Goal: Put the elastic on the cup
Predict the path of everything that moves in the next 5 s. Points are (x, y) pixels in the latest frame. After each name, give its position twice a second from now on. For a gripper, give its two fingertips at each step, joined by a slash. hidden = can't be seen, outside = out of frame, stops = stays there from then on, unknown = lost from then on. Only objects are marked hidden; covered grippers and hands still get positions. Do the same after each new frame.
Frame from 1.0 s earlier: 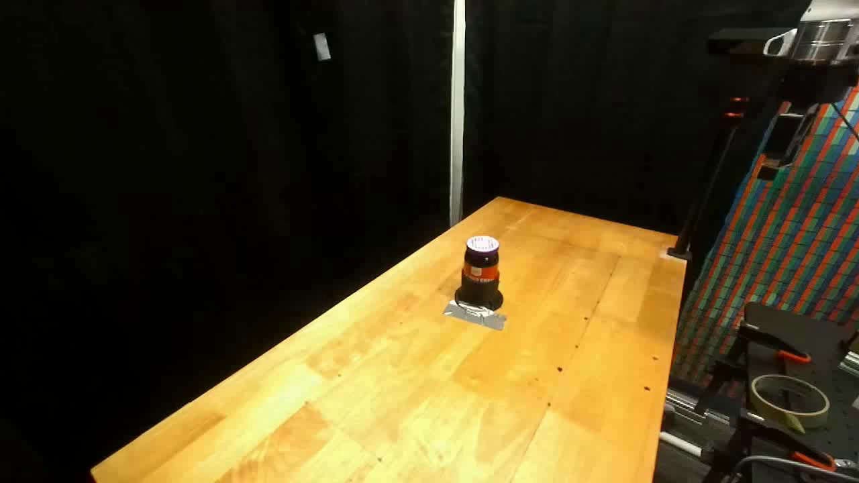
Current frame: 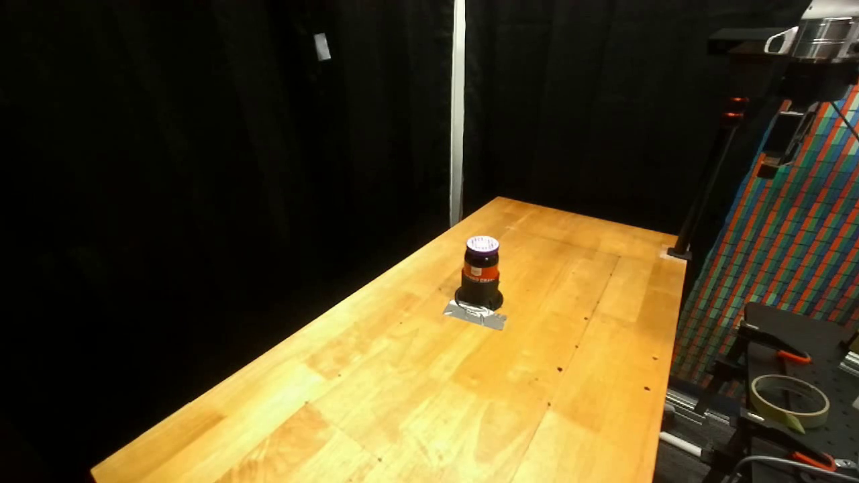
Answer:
thin rubber band: (766, 166) (760, 169) (720, 178) (640, 193) (554, 212) (503, 223) (482, 229) (477, 234) (474, 240) (479, 243) (483, 246)
gripper: (781, 163)/(766, 177) (781, 164)/(766, 178) (736, 174)/(723, 193) (642, 190)/(625, 208) (560, 206)/(539, 225) (508, 219)/(484, 238) (489, 223)/(465, 241) (483, 228)/(460, 247) (485, 234)/(460, 252) (492, 239)/(467, 257) (494, 240)/(469, 259)

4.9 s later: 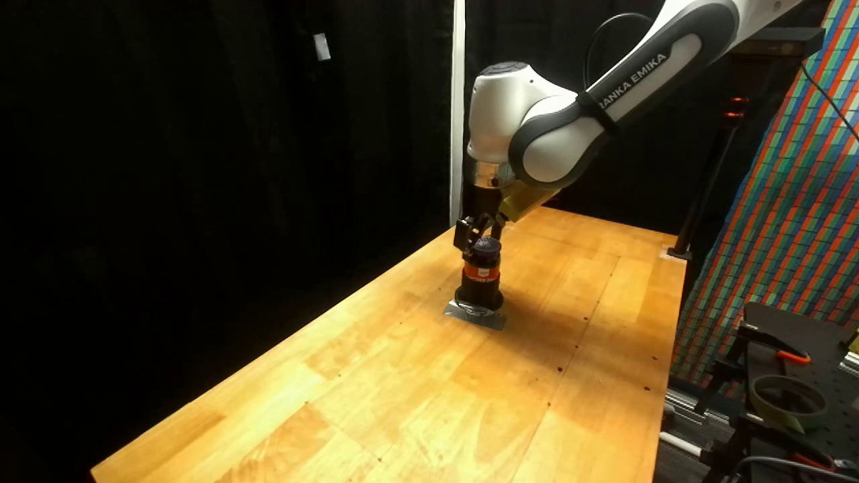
thin rubber band: (482, 246) (489, 247) (499, 248) (508, 247) (505, 254) (501, 258) (499, 260) (499, 259) (501, 258) stops
gripper: (494, 240)/(468, 259) (504, 240)/(478, 261) (515, 241)/(489, 264) (530, 239)/(507, 265) (527, 248)/(505, 273) (520, 257)/(497, 282) (522, 260)/(503, 281) (516, 269)/(509, 276) (522, 269)/(519, 271) (528, 267)/(526, 268) (536, 260)/(534, 260)

